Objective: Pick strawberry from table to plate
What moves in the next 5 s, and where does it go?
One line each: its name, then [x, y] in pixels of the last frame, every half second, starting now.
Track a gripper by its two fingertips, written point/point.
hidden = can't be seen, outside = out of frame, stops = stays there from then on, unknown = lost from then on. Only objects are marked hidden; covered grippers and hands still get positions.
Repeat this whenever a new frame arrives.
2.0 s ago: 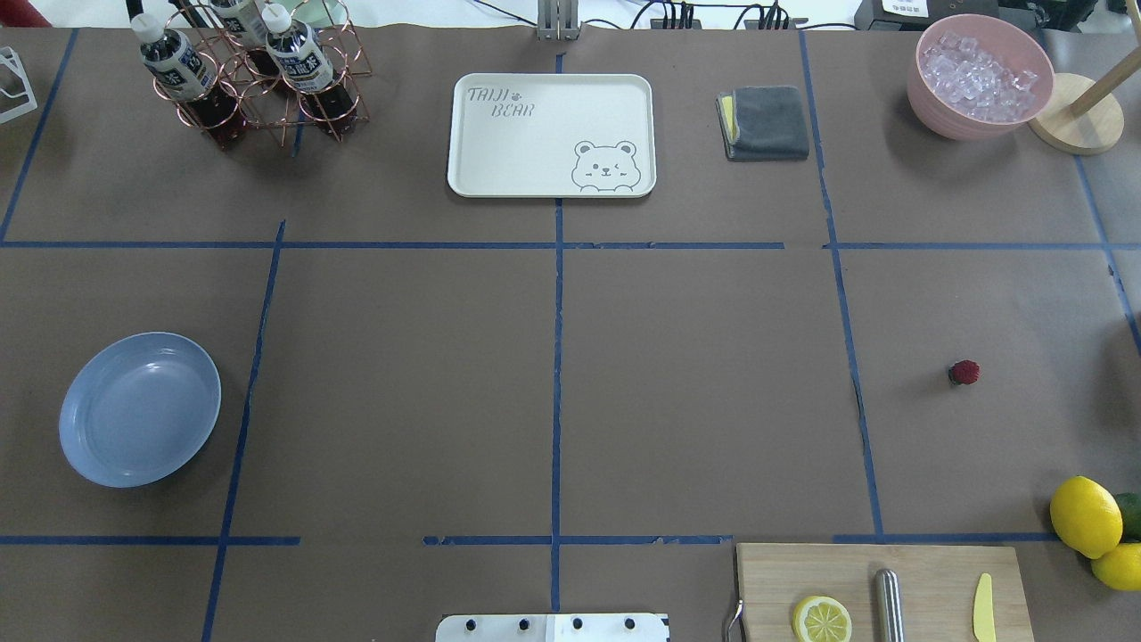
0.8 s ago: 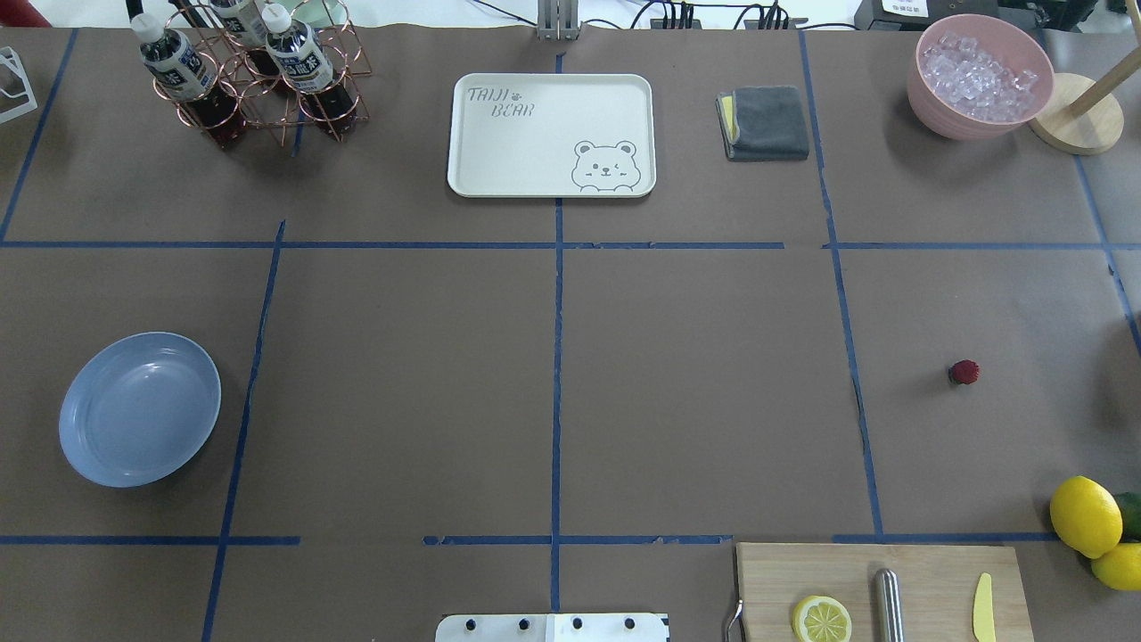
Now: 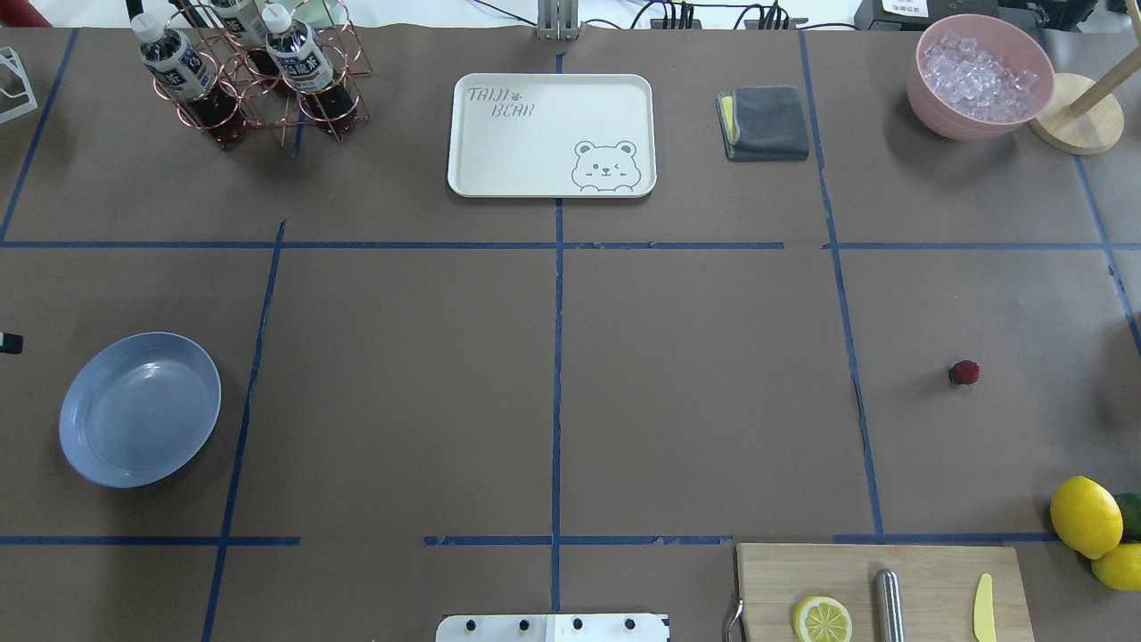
blue plate: [141, 408] [141, 408] [141, 408] [141, 408] [141, 408] [141, 408] [141, 408] [146, 402] [143, 388] [188, 322] [303, 300]
robot's left gripper: outside/[13, 341] [10, 377]/[67, 367] [37, 393]/[90, 384] [53, 395]/[88, 390] [63, 394]/[86, 390] [66, 395]/[88, 392] [74, 397]/[91, 395] [82, 398]/[90, 397] [82, 402]/[85, 402] [115, 336]/[118, 335] [272, 309]/[275, 308]

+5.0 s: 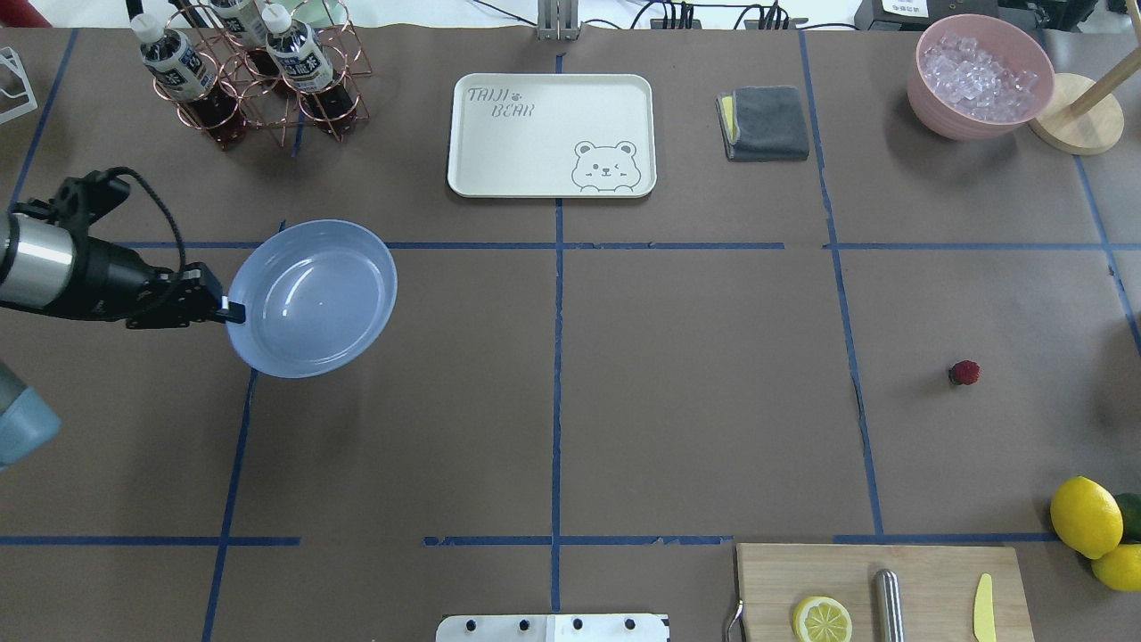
blue plate: [312, 298] [438, 295] [539, 364] [550, 373] stops
robot's left gripper: [284, 307]/[287, 306] [418, 338]/[421, 337] [467, 387]/[470, 386] [482, 393]/[485, 392] [451, 380]/[497, 360] [391, 330]/[458, 308] [350, 286]/[421, 265] stops
robot's right gripper: outside [1138, 225]/outside [1111, 223]/outside [1106, 224]/outside [1072, 239]/[1137, 244] [975, 269]/[1038, 274] [943, 326]/[1007, 327] [943, 354]/[1005, 353] [942, 366]/[995, 364] [941, 374]/[991, 372] [953, 374]/[975, 373]

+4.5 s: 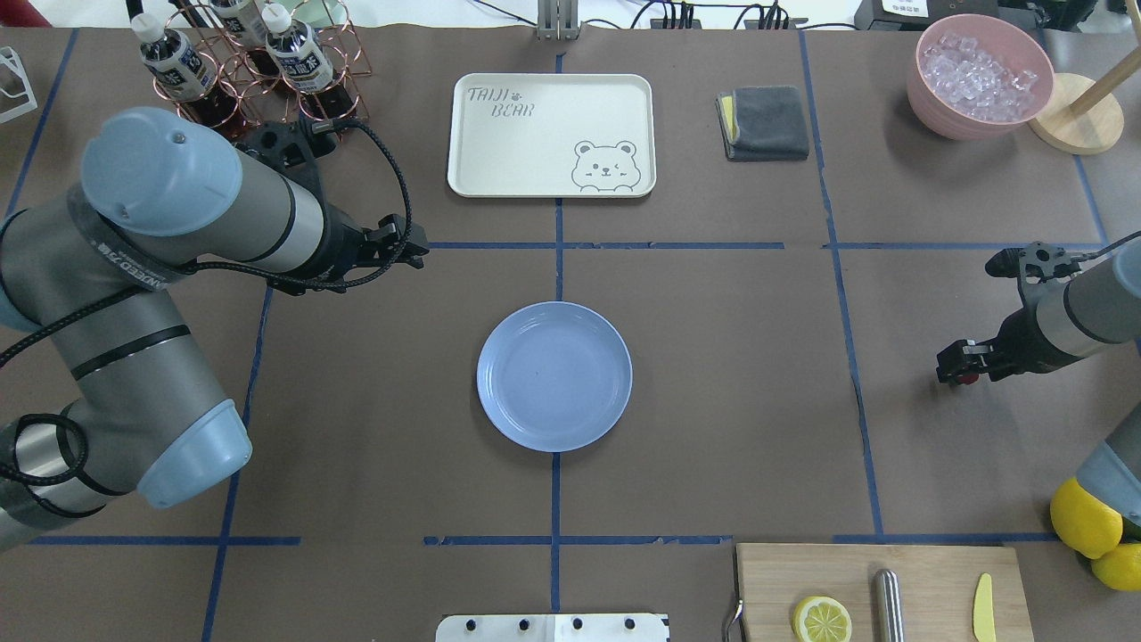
red strawberry: [964, 373] hidden hidden [827, 294] [723, 304] [561, 336] hidden hidden [553, 371] stops
robot's left gripper: [346, 283]/[416, 262] [346, 282]/[417, 261] [323, 253]/[394, 232] [213, 193]/[292, 189] [33, 158]/[117, 174] outside outside outside outside outside outside
robot's right gripper: [941, 373]/[991, 372] [952, 374]/[976, 373] [944, 355]/[967, 354] [837, 299]/[860, 299] [637, 313]/[662, 314] [540, 342]/[564, 342] [538, 369]/[562, 368] [544, 374]/[569, 373] [524, 370]/[587, 368] [576, 323]/[652, 322] [779, 230]/[855, 223]

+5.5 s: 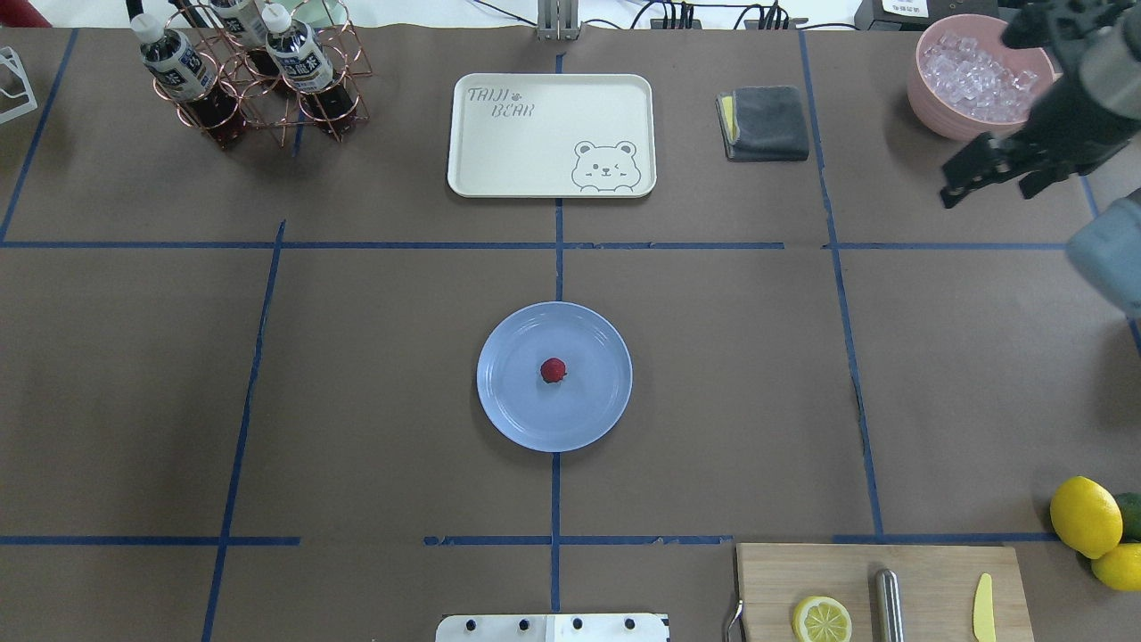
robot's right gripper: [1034, 195]/[1106, 184] outside outside outside outside outside outside outside stops

